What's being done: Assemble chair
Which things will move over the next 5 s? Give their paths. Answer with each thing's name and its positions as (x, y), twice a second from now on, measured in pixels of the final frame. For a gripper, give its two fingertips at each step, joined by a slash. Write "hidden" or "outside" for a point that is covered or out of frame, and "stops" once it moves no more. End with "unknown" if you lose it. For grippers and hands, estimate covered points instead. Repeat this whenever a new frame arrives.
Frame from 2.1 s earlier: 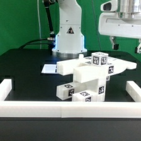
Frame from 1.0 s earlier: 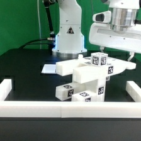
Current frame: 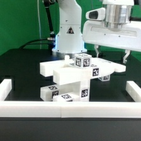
white cube nut with tags: (104, 76) (104, 76) (104, 76) (104, 76) (104, 76) (104, 76) (104, 76) (104, 76) (103, 76) (102, 76) (101, 76)
gripper: (102, 59)/(122, 62) (108, 55)/(127, 58) (107, 56)/(126, 58) (106, 57)/(125, 59) (105, 59)/(123, 58) (100, 63)/(116, 62) (95, 68)/(111, 68) (95, 72)/(111, 72) (94, 75)/(110, 75) (99, 75)/(107, 75) (99, 75)/(106, 75)

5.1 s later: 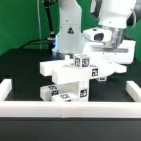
white cube nut with tags: (101, 76) (101, 64) (101, 52) (94, 44) (87, 40) (80, 39) (73, 41) (71, 43) (69, 44) (67, 47) (66, 50)
gripper: (99, 75)/(106, 75) (100, 66)/(107, 66) (100, 52)/(108, 51) (88, 41)/(96, 40) (86, 40)/(94, 40) (72, 37)/(80, 37) (71, 40)/(79, 40) (68, 41)/(75, 40) (66, 42)/(74, 42) (64, 46)/(72, 46) (64, 48)/(72, 48)

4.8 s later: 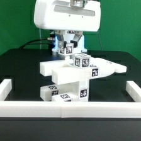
white cube nut with tags: (66, 49) (67, 50) (67, 51) (67, 52) (66, 52) (66, 53) stops
gripper: (64, 47)/(72, 47) (65, 48)/(73, 48) (65, 49)/(73, 49) (65, 50)/(72, 50) (65, 50)/(72, 50) (64, 51)/(71, 51) (63, 51)/(71, 51) (63, 51)/(71, 51) (63, 51)/(71, 51) (62, 51)/(72, 52) (60, 51)/(71, 52)

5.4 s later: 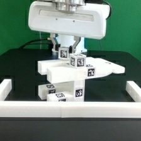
white cube nut with tags: (65, 53) (66, 53) stops
gripper: (59, 51)/(69, 52) (60, 51)/(68, 53) (61, 51)/(68, 53) (58, 50)/(77, 54) (56, 51)/(79, 54) (55, 52)/(79, 53) (55, 53)/(77, 53) (59, 53)/(73, 53) (61, 53)/(71, 53) (61, 52)/(71, 54) (62, 52)/(70, 54)

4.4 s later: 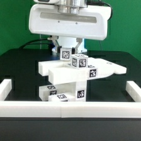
gripper: (61, 53)/(71, 54) (62, 52)/(71, 54) (65, 52)/(71, 54) (62, 52)/(76, 55) (59, 52)/(81, 55) (58, 53)/(81, 55) (56, 53)/(79, 54) (55, 54)/(77, 53) (61, 53)/(71, 53) (61, 53)/(72, 54) (62, 53)/(71, 55)

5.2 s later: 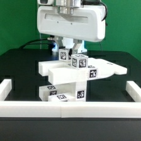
gripper: (63, 53)/(71, 55) (64, 53)/(71, 55) (59, 52)/(79, 56) (57, 52)/(81, 55) (56, 53)/(79, 54) (55, 53)/(77, 53) (61, 53)/(71, 53) (62, 53)/(72, 54) (63, 53)/(72, 55) (64, 53)/(71, 55) (58, 52)/(79, 56)

